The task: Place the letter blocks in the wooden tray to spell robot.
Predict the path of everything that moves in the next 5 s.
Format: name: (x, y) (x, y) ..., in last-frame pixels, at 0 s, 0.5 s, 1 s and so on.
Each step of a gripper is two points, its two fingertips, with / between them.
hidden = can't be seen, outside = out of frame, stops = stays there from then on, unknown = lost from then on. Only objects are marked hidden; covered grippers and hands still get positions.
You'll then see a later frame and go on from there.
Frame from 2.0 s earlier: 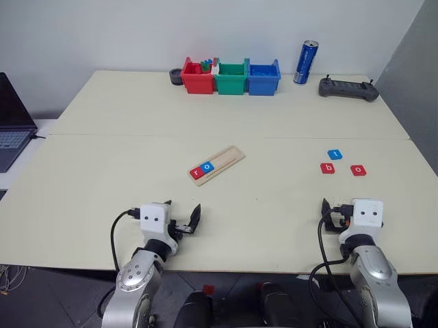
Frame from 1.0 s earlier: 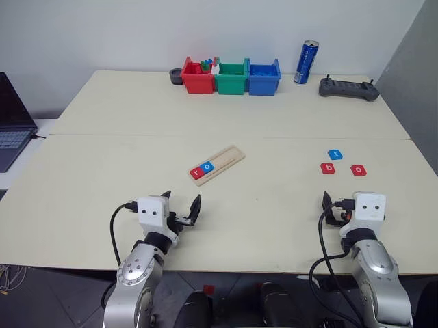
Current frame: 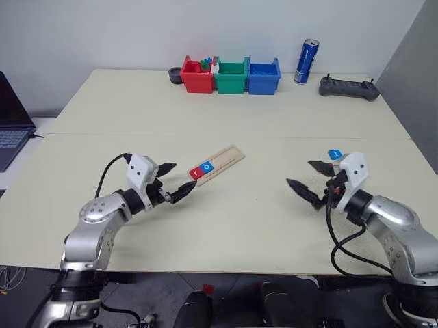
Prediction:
wooden tray: (216, 165) (216, 165) (216, 165) (216, 165) (225, 170) (246, 194) (250, 201) (254, 208) (259, 208) stops
red letter r block: (196, 173) (196, 173) (196, 173) (196, 173) (205, 175) (222, 195) (225, 200) (229, 205) (233, 204) stops
blue letter o block: (207, 167) (207, 167) (207, 167) (207, 167) (216, 171) (236, 193) (240, 199) (243, 205) (248, 205) stops
left gripper: (177, 164)/(197, 181) (185, 166)/(202, 184) (192, 165)/(206, 184) (196, 165)/(209, 184) (201, 169)/(211, 188) (221, 186)/(226, 210) (225, 191)/(227, 215) (229, 196)/(229, 221) (234, 195)/(233, 220) stops
right gripper: (286, 179)/(308, 161) (273, 182)/(289, 162) (267, 182)/(282, 160) (263, 182)/(277, 159) (265, 183)/(279, 159) (272, 190)/(285, 163) (276, 200)/(285, 170) (280, 209)/(286, 178) stops

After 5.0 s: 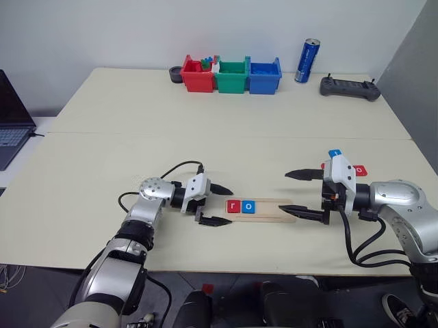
red letter b block: (328, 168) (328, 168) (328, 168) (328, 168) (328, 168) (327, 167) (327, 189) (321, 205) stops
left gripper: (233, 194)/(233, 222) (227, 188)/(232, 217) (223, 190)/(238, 219) (225, 192)/(242, 221) (225, 193)/(242, 223) (222, 195)/(238, 225) (222, 197)/(238, 227) (222, 196)/(237, 226) (225, 195)/(240, 226) stops
right gripper: (279, 206)/(285, 175) (294, 202)/(307, 176) (321, 182)/(349, 170) (323, 173)/(352, 167) (311, 167)/(344, 164) (320, 168)/(335, 167) (320, 190)/(335, 189) (313, 206)/(329, 204) (301, 205)/(338, 201) (298, 203)/(319, 186) (307, 216)/(317, 193)

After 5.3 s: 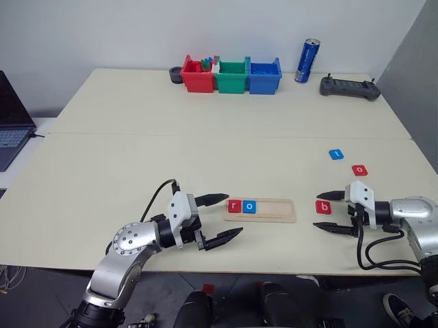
red letter b block: (323, 207) (323, 207) (304, 206) (279, 205) (266, 205) (265, 203) (263, 207) stops
right gripper: (313, 223)/(316, 197) (315, 218)/(317, 198) (297, 215)/(299, 198) (274, 212)/(276, 198) (262, 212)/(263, 197) (260, 211)/(261, 196) (258, 214)/(260, 198) (262, 213)/(264, 188) (261, 213)/(262, 199) (258, 217)/(258, 213) (267, 202)/(269, 196)

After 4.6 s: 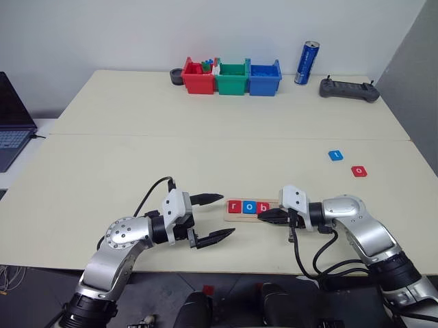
red letter o block: (359, 170) (361, 172) (361, 172) (361, 172) (361, 172) (360, 171) (356, 175) (330, 201) (321, 212) stops
left gripper: (224, 197)/(235, 228) (223, 198)/(235, 230) (229, 192)/(240, 225) (235, 188)/(246, 221) (235, 190)/(245, 223) (234, 192)/(244, 225) (234, 192)/(244, 225) (234, 194)/(243, 228) (234, 194)/(244, 228) (236, 192)/(245, 226) (237, 190)/(246, 225)
right gripper: (257, 218)/(257, 215) (270, 198)/(272, 191) (310, 181)/(325, 174) (344, 175)/(367, 170) (346, 174)/(374, 170) (346, 171)/(371, 169) (347, 176)/(365, 174) (322, 203)/(338, 200) (307, 213)/(334, 208) (303, 194)/(329, 178) (313, 223)/(320, 196)

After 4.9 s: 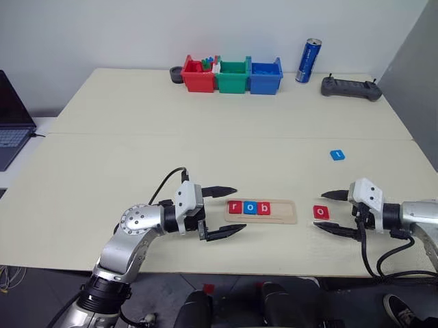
red letter o block: (322, 213) (322, 213) (315, 206) (297, 204) (282, 205) (278, 207) stops
left gripper: (237, 190)/(246, 225) (236, 192)/(245, 227) (236, 192)/(245, 226) (235, 193)/(245, 227) (235, 193)/(244, 228) (235, 193)/(244, 228) (235, 193)/(244, 228) (235, 193)/(244, 228) (235, 187)/(245, 221) (238, 182)/(248, 216) (241, 178)/(251, 211)
right gripper: (313, 223)/(321, 195) (314, 226)/(318, 199) (309, 216)/(311, 197) (292, 211)/(293, 197) (277, 213)/(278, 198) (274, 216)/(275, 197) (276, 217)/(278, 191) (283, 209)/(285, 193) (316, 176)/(318, 174) (322, 164)/(334, 162) (326, 155)/(346, 152)

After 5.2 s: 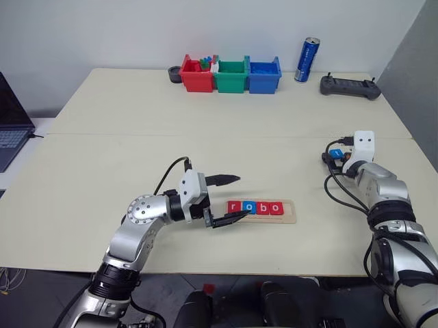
blue letter t block: (336, 154) (338, 158) (334, 191) (333, 202) (333, 202) (333, 202) (332, 202) (326, 202) (320, 202) (320, 207) (321, 210)
right gripper: (324, 156)/(345, 152) (330, 160)/(346, 157) (326, 193)/(342, 190) (316, 201)/(346, 198) (326, 187)/(348, 175) (325, 211)/(332, 187) (321, 213)/(327, 191) (315, 211)/(318, 193) (309, 209)/(310, 196) (313, 216)/(315, 194) (318, 222)/(320, 197)

